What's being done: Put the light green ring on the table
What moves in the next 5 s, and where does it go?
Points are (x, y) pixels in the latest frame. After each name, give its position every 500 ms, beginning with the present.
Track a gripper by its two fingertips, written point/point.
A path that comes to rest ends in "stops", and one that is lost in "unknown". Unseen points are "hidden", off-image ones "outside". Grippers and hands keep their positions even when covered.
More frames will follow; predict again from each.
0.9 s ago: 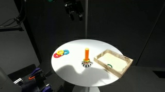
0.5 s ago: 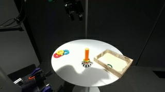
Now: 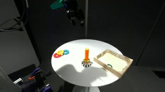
gripper: (82, 27)/(75, 26) (83, 38)/(77, 36) (84, 45)/(78, 43) (84, 47)/(78, 44) (84, 51)/(78, 48) (85, 54)/(79, 51) (86, 58)/(80, 54) (87, 61)/(82, 57) (89, 61)/(83, 57) (88, 62)/(83, 57) (88, 63)/(83, 58)

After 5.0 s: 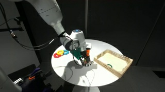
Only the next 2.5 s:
light green ring: (87, 60) (87, 57) (88, 54) (87, 53) (84, 53) (80, 53)
gripper: (88, 63)/(83, 58) (87, 62)/(84, 59) (87, 59)/(84, 57) (88, 54)/(85, 52) (87, 47)/(84, 45) (84, 46)/(80, 43)

